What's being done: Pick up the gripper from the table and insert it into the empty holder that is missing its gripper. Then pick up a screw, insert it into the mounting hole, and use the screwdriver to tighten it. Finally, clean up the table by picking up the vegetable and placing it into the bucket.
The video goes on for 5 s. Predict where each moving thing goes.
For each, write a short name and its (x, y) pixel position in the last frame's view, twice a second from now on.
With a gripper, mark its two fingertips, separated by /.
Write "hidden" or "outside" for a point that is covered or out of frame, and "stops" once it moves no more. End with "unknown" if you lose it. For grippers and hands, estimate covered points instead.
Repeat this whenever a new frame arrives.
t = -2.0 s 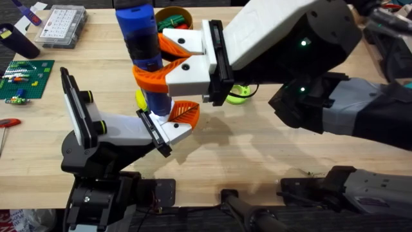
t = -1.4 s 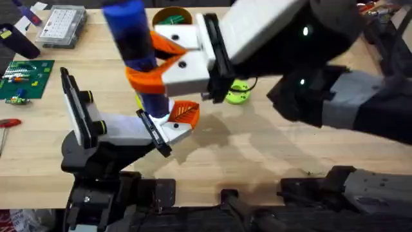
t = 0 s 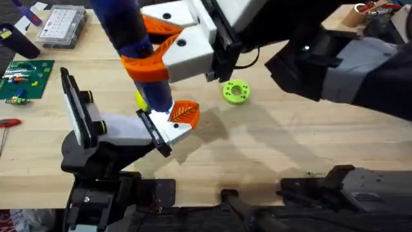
blue electric screwdriver: (134, 43) (133, 44) (134, 47) (134, 50) (134, 52) (135, 54) (136, 55) stops
robot's right gripper: (115, 54)/(115, 53) (115, 56)/(114, 54) (115, 58)/(115, 57) (118, 64)/(117, 63) (118, 65)/(117, 63) (122, 69)/(121, 68) (122, 71)/(122, 69) stops

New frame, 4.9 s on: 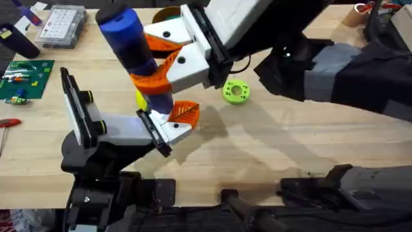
blue electric screwdriver: (137, 57) (137, 57) (137, 57) (134, 58) (131, 59) (130, 62) (131, 66) (130, 66) (129, 60) (133, 55) (130, 57)
robot's right gripper: (124, 72)/(124, 71) (125, 73)/(124, 72) (125, 73)/(124, 72) (123, 71)/(122, 70) (118, 73)/(117, 72) (117, 76)/(117, 75) (120, 84)/(120, 82) (121, 84)/(120, 83) (118, 76)/(118, 75) (121, 68)/(121, 67) (118, 70)/(118, 69)

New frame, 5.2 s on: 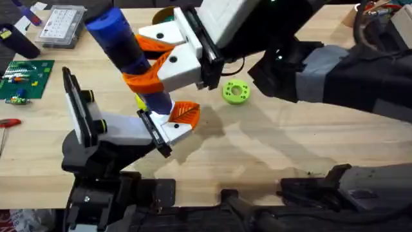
blue electric screwdriver: (129, 57) (129, 57) (127, 55) (126, 57) (149, 31) (212, 32) (258, 50) (271, 63) stops
robot's left gripper: (199, 108)/(199, 108) (199, 108)/(199, 108) (199, 108)/(199, 108) (199, 108)/(199, 108) (199, 108)/(199, 108) (199, 108)/(199, 108) (199, 108)/(199, 108) (199, 108)/(199, 108) (193, 100)/(206, 117) (189, 95)/(210, 122) (189, 95)/(210, 122)
robot's right gripper: (116, 72)/(116, 71) (116, 72)/(116, 71) (115, 71)/(115, 71) (114, 72)/(114, 72) (126, 19)/(126, 19) (201, 22)/(201, 22) (249, 53)/(249, 53) (261, 65)/(261, 65) (262, 72)/(263, 51) (253, 57)/(266, 29) (252, 58)/(267, 28)

